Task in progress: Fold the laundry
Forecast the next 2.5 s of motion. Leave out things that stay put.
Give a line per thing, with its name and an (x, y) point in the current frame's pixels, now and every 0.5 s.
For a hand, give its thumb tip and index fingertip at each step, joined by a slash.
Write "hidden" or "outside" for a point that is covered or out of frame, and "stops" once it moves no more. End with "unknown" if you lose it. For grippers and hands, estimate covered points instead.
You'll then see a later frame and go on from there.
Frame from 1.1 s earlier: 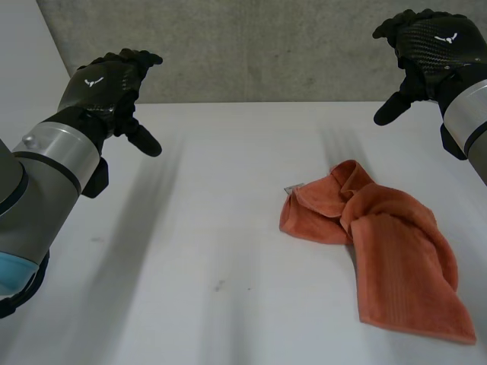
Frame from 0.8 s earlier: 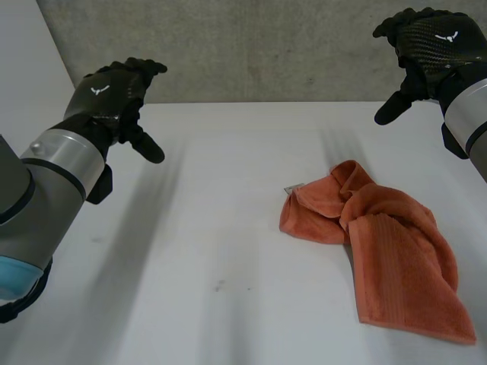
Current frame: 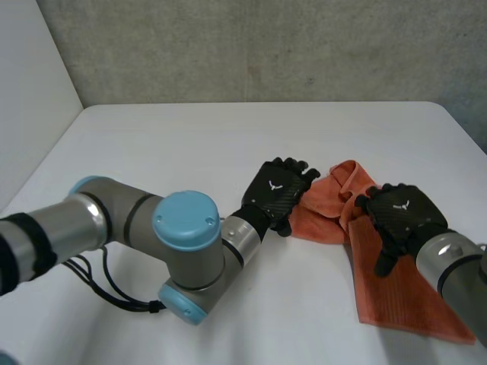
orange towel: (386, 249) (386, 249) (387, 245) (324, 208) (261, 172) (224, 150)
left hand: (287, 232)/(317, 174) (289, 220)/(316, 176) (293, 213)/(318, 179) (233, 137)/(251, 112) (172, 61)/(185, 44) (136, 15)/(145, 4)
right hand: (380, 272)/(357, 203) (390, 283)/(368, 214) (400, 243)/(381, 204) (385, 231)/(370, 179) (369, 220)/(358, 155) (360, 213)/(351, 140)

